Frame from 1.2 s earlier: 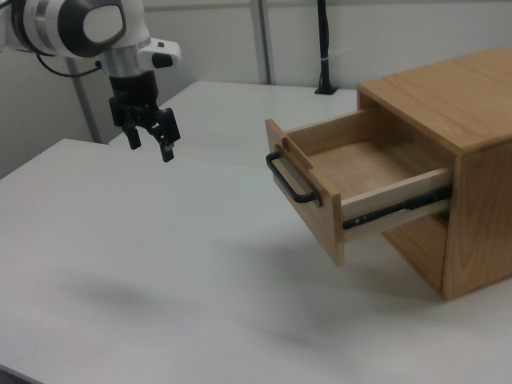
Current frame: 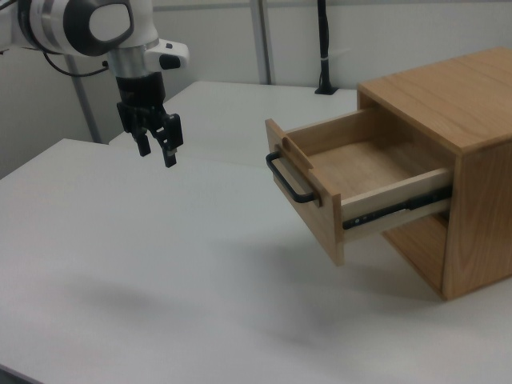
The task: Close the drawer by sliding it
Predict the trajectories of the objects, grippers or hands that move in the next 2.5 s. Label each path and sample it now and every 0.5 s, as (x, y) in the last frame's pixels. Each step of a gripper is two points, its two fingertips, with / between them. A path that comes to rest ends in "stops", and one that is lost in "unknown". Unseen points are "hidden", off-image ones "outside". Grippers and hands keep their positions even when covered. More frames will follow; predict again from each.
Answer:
wooden drawer with black handle: (360, 180) (360, 180) (371, 177) (389, 171) (421, 162) (452, 152)
gripper: (171, 164)/(146, 154) (176, 168)/(174, 166) (256, 193)/(255, 191) (322, 187)/(322, 186) (386, 169)/(385, 167) (391, 165)/(389, 163)

